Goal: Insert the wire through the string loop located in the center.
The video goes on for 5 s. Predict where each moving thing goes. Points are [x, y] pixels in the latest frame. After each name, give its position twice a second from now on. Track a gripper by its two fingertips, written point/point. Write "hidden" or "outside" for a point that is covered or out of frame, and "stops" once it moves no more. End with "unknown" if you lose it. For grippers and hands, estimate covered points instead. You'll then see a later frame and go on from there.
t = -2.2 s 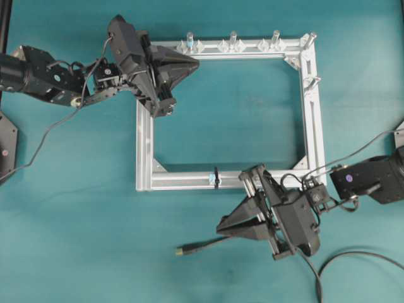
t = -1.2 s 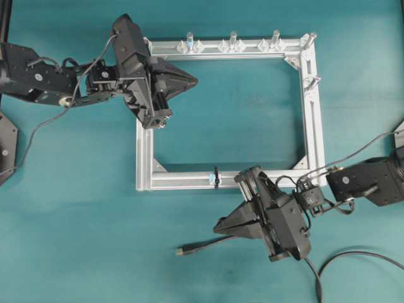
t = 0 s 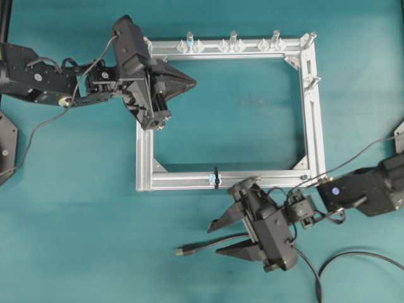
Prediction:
black USB wire: [300, 254] [300, 254] [300, 254] [301, 254] [302, 255] [304, 255] [308, 254] [312, 254] [323, 250] [335, 245] [345, 240]
robot's left gripper: [194, 81]/[195, 85] [193, 88]/[194, 92] [194, 92]/[195, 96] [194, 97]/[195, 101] [192, 98]/[193, 101] [192, 98]/[193, 102] [192, 98]/[193, 102] [192, 100]/[193, 104] [193, 103]/[194, 107] stops
robot's right gripper: [221, 260]/[209, 233] [214, 262]/[203, 237] [216, 261]/[205, 237] [215, 251]/[213, 246] [216, 250]/[214, 246] [216, 250]/[214, 246] [219, 247]/[217, 242] [222, 246]/[220, 240] [226, 244]/[224, 239] [254, 218]/[252, 213] [279, 182]/[278, 176]

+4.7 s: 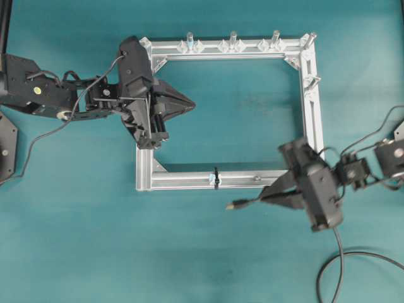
black USB wire: [340, 244] [348, 237] [351, 234] [350, 233] [348, 231] [333, 227] [320, 224] [310, 223] [304, 221] stops
robot's left gripper: [193, 104]/[194, 108] [193, 105]/[194, 109] [193, 105]/[194, 109] [193, 106]/[194, 110] [193, 106]/[194, 110] [193, 106]/[194, 110] [193, 106]/[194, 110] [193, 106]/[194, 110] [193, 106]/[194, 110] [193, 106]/[194, 110] [195, 126]/[196, 130]
robot's right gripper: [264, 201]/[263, 195] [285, 179]/[283, 173] [286, 178]/[285, 173] [286, 178]/[285, 173] [284, 174]/[283, 169] [259, 177]/[258, 172] [239, 180]/[238, 175] [227, 179]/[227, 174] [220, 178]/[219, 173] stops

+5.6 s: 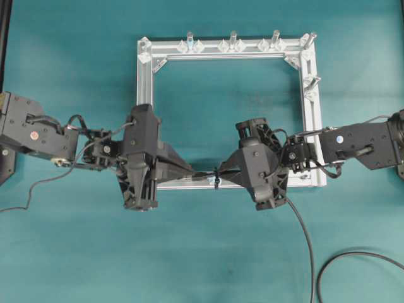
black USB wire: [301, 220] [301, 220] [300, 220] [300, 220] [300, 220] [299, 220] [297, 220] [298, 220] [300, 220] [300, 220] [289, 222]
robot's left gripper: [193, 172]/[192, 176] [187, 176]/[187, 181] [194, 163]/[193, 195] [203, 165]/[203, 199] [203, 163]/[203, 199] [199, 159]/[200, 194] [197, 168]/[197, 180] [198, 168]/[198, 179] [200, 167]/[200, 178] [200, 167]/[200, 178] [186, 166]/[186, 178]
robot's right gripper: [218, 178]/[217, 173] [218, 178]/[217, 173] [217, 178]/[217, 173] [217, 178]/[217, 173] [217, 178]/[216, 173] [216, 178]/[215, 173] [216, 177]/[215, 172] [216, 177]/[215, 172] [219, 185]/[216, 165] [226, 193]/[221, 155] [229, 193]/[224, 154]

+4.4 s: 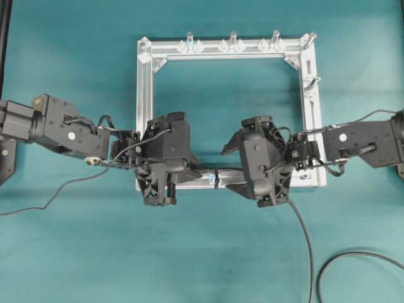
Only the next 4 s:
black USB wire: [301, 220] [292, 222] [272, 222] [257, 220] [247, 218] [243, 216] [241, 215] [245, 216] [251, 216]
robot's left gripper: [200, 167]/[200, 178] [190, 166]/[189, 178] [164, 164]/[164, 176] [147, 164]/[147, 176] [129, 165]/[129, 177] [118, 165]/[118, 177] [115, 173]/[115, 185] [113, 169]/[112, 190] [115, 165]/[114, 194]

